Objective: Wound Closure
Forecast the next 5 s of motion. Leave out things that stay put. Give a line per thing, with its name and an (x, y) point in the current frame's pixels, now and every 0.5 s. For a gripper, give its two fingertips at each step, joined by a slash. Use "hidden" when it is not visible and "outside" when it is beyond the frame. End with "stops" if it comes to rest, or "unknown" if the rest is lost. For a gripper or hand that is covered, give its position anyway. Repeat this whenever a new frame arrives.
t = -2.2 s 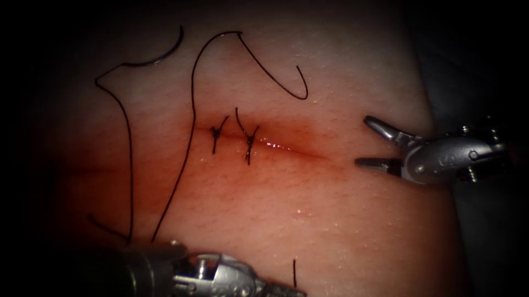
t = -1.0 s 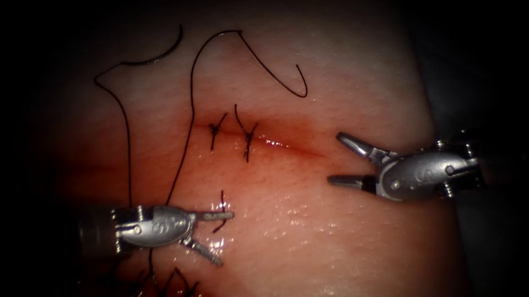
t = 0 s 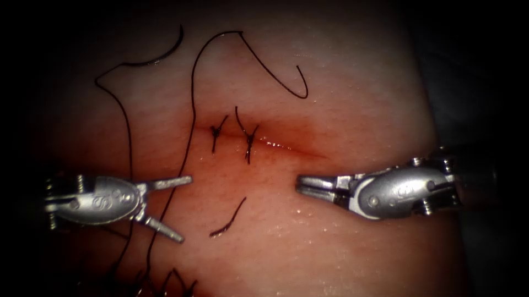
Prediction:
curved suture needle: (161, 54) (161, 54) (161, 54) (162, 54) (167, 59) (186, 82) (206, 104) (223, 128) (231, 160) (241, 183) (248, 189)
left gripper: (192, 179)/(183, 241) (166, 68)/(188, 128) (166, 23)/(192, 65) (166, 24)/(189, 56) (179, 38)/(195, 64) (206, 72)/(215, 93) (233, 106)/(235, 123) (256, 141)/(252, 153) (261, 176)/(257, 185) (269, 195)/(265, 202) (275, 197)/(270, 205)
right gripper: (298, 179)/(297, 188) (328, 156)/(319, 198) (354, 151)/(344, 198) (354, 157)/(343, 204) (353, 160)/(344, 205) (356, 159)/(349, 198) (358, 158)/(355, 190) (349, 151)/(348, 180) (290, 124)/(292, 166) (246, 119)/(249, 159) (223, 137)/(228, 164)

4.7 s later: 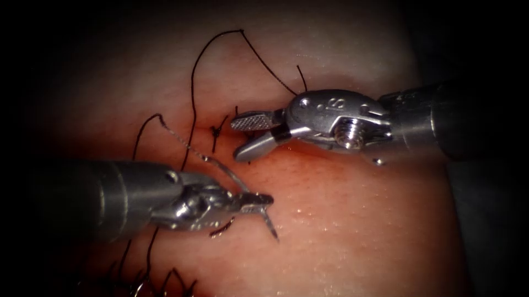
curved suture needle: (246, 190) (249, 189) (258, 174) (273, 149) (287, 124) (284, 127) (283, 133) (280, 131) (279, 138) (284, 144) (290, 146)
long black suture thread: (187, 143) (187, 143) (192, 139) (200, 133) (208, 126) (209, 127) (209, 130) stops
left gripper: (273, 198)/(269, 205) (276, 196)/(271, 204) (278, 184)/(273, 206) (280, 165)/(274, 209) (283, 145)/(276, 213) (303, 145)/(303, 184) (306, 158)/(306, 175) (297, 157)/(297, 171) (300, 164)/(299, 176) (299, 161)/(299, 185) (295, 152)/(295, 194)
right gripper: (231, 124)/(235, 158) (218, 146)/(224, 169) (225, 139)/(230, 156) (246, 115)/(247, 127) (268, 90)/(264, 97) (265, 97)/(263, 102) (264, 109)/(261, 114) (278, 108)/(271, 122) (280, 110)/(270, 126) (274, 117)/(267, 129) (270, 125)/(265, 133)

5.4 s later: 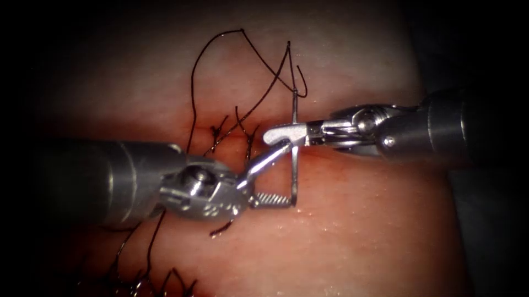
curved suture needle: (295, 148) (307, 138) (302, 123) (307, 102) (304, 100) (300, 96) (296, 99) (294, 104) (285, 127) (277, 147) (282, 151)
long black suture thread: (212, 132) (218, 128) (218, 126) (220, 125) (220, 129) (219, 133) (217, 136) (216, 138) (213, 143) stops
left gripper: (291, 144)/(293, 202) (272, 147)/(276, 185) (272, 153)/(273, 166) (271, 151)/(271, 159) (276, 157)/(276, 165) (284, 164)/(284, 172) (282, 169)/(282, 176) (274, 174)/(274, 180) (256, 181)/(256, 189) (253, 181)/(253, 189) (263, 178)/(263, 185)
right gripper: (266, 132)/(264, 137) (281, 111)/(277, 119) (280, 87)/(276, 97) (289, 61)/(284, 72) (286, 57)/(281, 70) (283, 56)/(277, 71) (278, 61)/(273, 74) (276, 70)/(271, 83) (270, 95)/(264, 109) (263, 124)/(258, 138) (271, 130)/(265, 143)

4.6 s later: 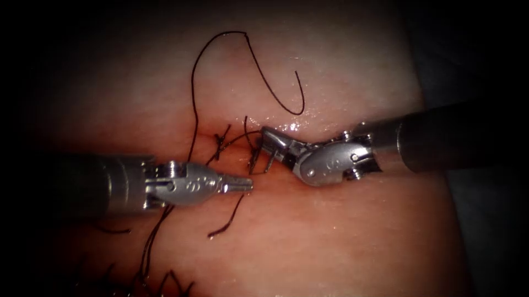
curved suture needle: (275, 151) (283, 151) (293, 134) (294, 129) (293, 126) (289, 126) (286, 125) (279, 135) (274, 144) (282, 136) (284, 135)
long black suture thread: (212, 148) (214, 147) (218, 144) (219, 143) (220, 141) (220, 140) (220, 138) (218, 139) (217, 139) (220, 137) (222, 136)
left gripper: (252, 181)/(252, 189) (265, 177)/(265, 184) (280, 166)/(280, 172) (284, 170)/(284, 177) (285, 175)/(285, 182) (282, 179)/(282, 186) (278, 182)/(278, 190) (274, 184)/(274, 191) (271, 184)/(270, 192) stops
right gripper: (262, 130)/(257, 144) (274, 130)/(267, 143) (279, 108)/(273, 122) (277, 104)/(272, 118) (274, 101)/(270, 113) (270, 98)/(267, 108) (265, 96)/(263, 102) (260, 101)/(255, 112) (257, 104)/(250, 120) (266, 97)/(260, 109) (271, 94)/(265, 105)

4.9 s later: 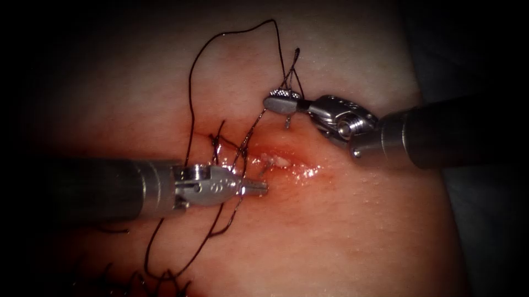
curved suture needle: (283, 134) (284, 139) (284, 144) (284, 146) (286, 145) (288, 143) (287, 157) (282, 177) (276, 141) (270, 106) (268, 40)
long black suture thread: (222, 135) (222, 137) (222, 138) (225, 137) (227, 136) (227, 136) (227, 138) (226, 140) (226, 138) (226, 136) (234, 116)
left gripper: (268, 185)/(268, 192) (267, 176)/(265, 192) (266, 168)/(262, 192) (274, 170)/(269, 195) (284, 171)/(280, 191) (289, 169)/(287, 181) (292, 178)/(289, 191) (291, 191)/(288, 202) (288, 159)/(285, 172) (284, 126)/(282, 142) (285, 61)/(281, 79)
right gripper: (269, 93)/(264, 103) (276, 96)/(272, 110) (282, 99)/(280, 118) (318, 96)/(317, 114) (334, 101)/(333, 119) (327, 111)/(326, 129) (320, 127)/(321, 155) (316, 133)/(316, 165) (312, 134)/(311, 167) (309, 134)/(307, 169) (308, 135)/(305, 170)

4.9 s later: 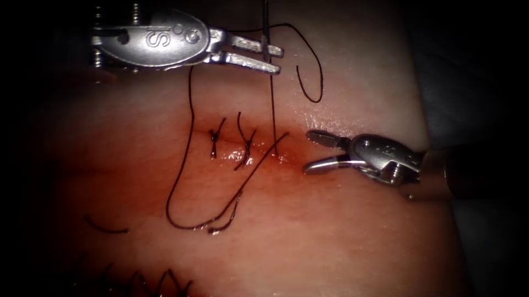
curved suture needle: (266, 35) (276, 62) (279, 91) (278, 122) (277, 142) (279, 145) (282, 150) (293, 152) (316, 144) (324, 152) (326, 161)
long black suture thread: (234, 116) (236, 116) (238, 116) (240, 117) (241, 117) (241, 117) (242, 118) (244, 118) (248, 116) stops
left gripper: (283, 53)/(280, 71) (289, 93)/(286, 110) (290, 128)/(287, 143) (288, 159)/(285, 172) (286, 180)/(285, 191) (289, 183)/(287, 195) (290, 180)/(287, 201) (279, 153)/(274, 209) (270, 156)/(263, 191) (274, 156)/(270, 171) (276, 150)/(273, 156)
right gripper: (307, 134)/(304, 170) (311, 136)/(310, 171) (309, 134)/(307, 164) (301, 128)/(299, 151) (286, 124)/(285, 143) (271, 128)/(268, 146) (270, 133)/(267, 147) (277, 133)/(274, 138) (301, 125)/(299, 130) (309, 129)/(306, 134) (310, 135)/(308, 142)

